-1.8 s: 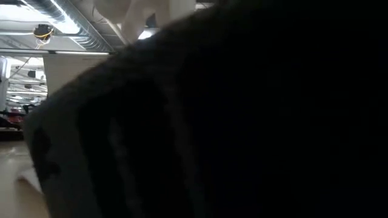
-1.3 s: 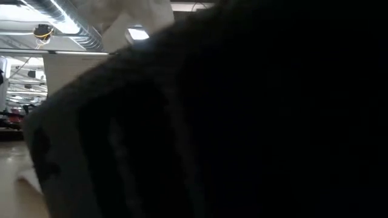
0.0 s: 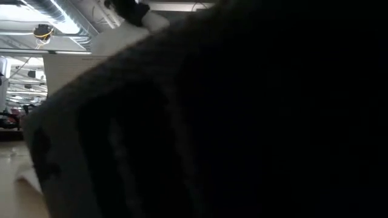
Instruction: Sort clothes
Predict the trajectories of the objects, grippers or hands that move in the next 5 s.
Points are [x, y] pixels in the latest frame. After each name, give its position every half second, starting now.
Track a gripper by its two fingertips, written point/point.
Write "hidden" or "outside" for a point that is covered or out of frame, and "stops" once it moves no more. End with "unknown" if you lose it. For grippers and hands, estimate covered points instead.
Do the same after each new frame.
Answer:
black garment with grey waistband: [224, 121] [224, 121] [224, 121] [224, 121] [224, 121] [224, 121] [224, 121] [221, 118] [165, 107] [96, 94] [98, 74]
white sock: [121, 170] [121, 170] [121, 170] [121, 170] [121, 170] [121, 170] [121, 170] [121, 170] [141, 159] [165, 147] [108, 142]
robot's left gripper: [135, 23]/[135, 23] [133, 59]/[134, 60] [130, 69]/[131, 70] [129, 57]/[136, 59] [157, 17]/[162, 11] [167, 45]/[170, 38] [186, 79]/[186, 65] [183, 111]/[182, 104] [173, 69]/[172, 69] [109, 4]/[109, 4] outside
robot's right gripper: [229, 134]/[234, 130] [229, 134]/[234, 130] [229, 134]/[234, 130] [229, 134]/[234, 130] [229, 134]/[234, 130] [229, 134]/[234, 130] [239, 148]/[242, 147] [250, 141]/[252, 143] stops

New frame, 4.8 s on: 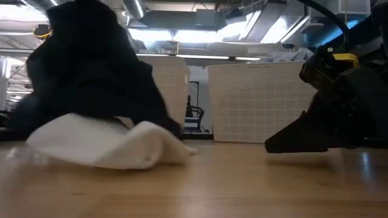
black garment with grey waistband: [92, 76] [106, 70] [61, 111] [61, 120] [67, 124] [74, 129] stops
white sock: [110, 143] [105, 141] [105, 141] [105, 141] [105, 141] [105, 141] [111, 143] [120, 142] [131, 110] [144, 58] [152, 23]
robot's left gripper: [100, 13]/[100, 13] [104, 7]/[104, 7] [75, 68]/[77, 68] [69, 62]/[75, 60] [132, 15]/outside [129, 101]/[130, 97] [126, 141]/[130, 146] [125, 156]/[125, 157] [146, 127]/[146, 127] [168, 7]/[168, 6] outside

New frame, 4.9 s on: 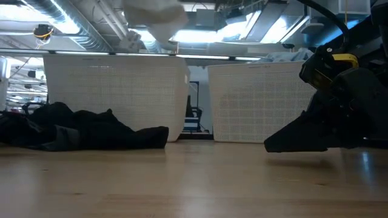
black garment with grey waistband: [74, 129] [74, 129] [74, 129] [74, 129] [74, 129] [74, 129] [76, 130] [90, 127] [113, 118] [137, 110] [164, 72]
white sock: [154, 16] [144, 50] hidden hidden hidden hidden hidden hidden hidden hidden hidden
robot's left gripper: outside [141, 31]/[142, 32] [136, 46]/[140, 47] [138, 31]/[145, 28] [112, 38]/[113, 31] [84, 86]/[76, 87] [76, 127]/[61, 135] [71, 148]/[63, 152] [92, 149]/[91, 149] [122, 113]/[122, 113] [175, 16]/[175, 16]

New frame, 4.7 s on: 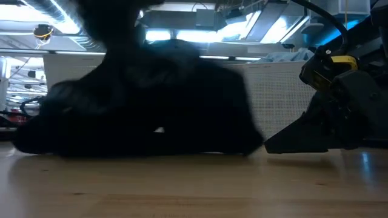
black garment with grey waistband: [147, 106] [175, 49] [152, 19] [134, 34] [124, 53] hidden hidden hidden hidden hidden hidden
robot's left gripper: [151, 72]/[151, 72] outside outside outside [121, 24]/[125, 25] [134, 15]/[141, 11] outside [132, 23]/[129, 16] [124, 48]/[122, 44] [123, 61]/[122, 57] [122, 60]/[121, 56]
robot's right gripper: [252, 143]/[255, 145] [253, 144]/[255, 145] [252, 143]/[255, 145] [252, 143]/[255, 145] [252, 143]/[255, 145] [252, 143]/[255, 145] [252, 143]/[255, 144] [250, 128]/[251, 132] [275, 90]/[271, 94] [283, 77]/[283, 78] [286, 71]/[285, 71]

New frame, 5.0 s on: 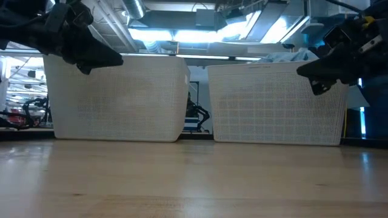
robot's left gripper: [122, 60]/[121, 56] [122, 60]/[121, 57] [118, 52]/[117, 50] [103, 33]/[103, 33] [98, 50]/[98, 50] stops
robot's right gripper: [286, 71]/[285, 71] [295, 64]/[295, 64] [300, 56]/[300, 56] stops

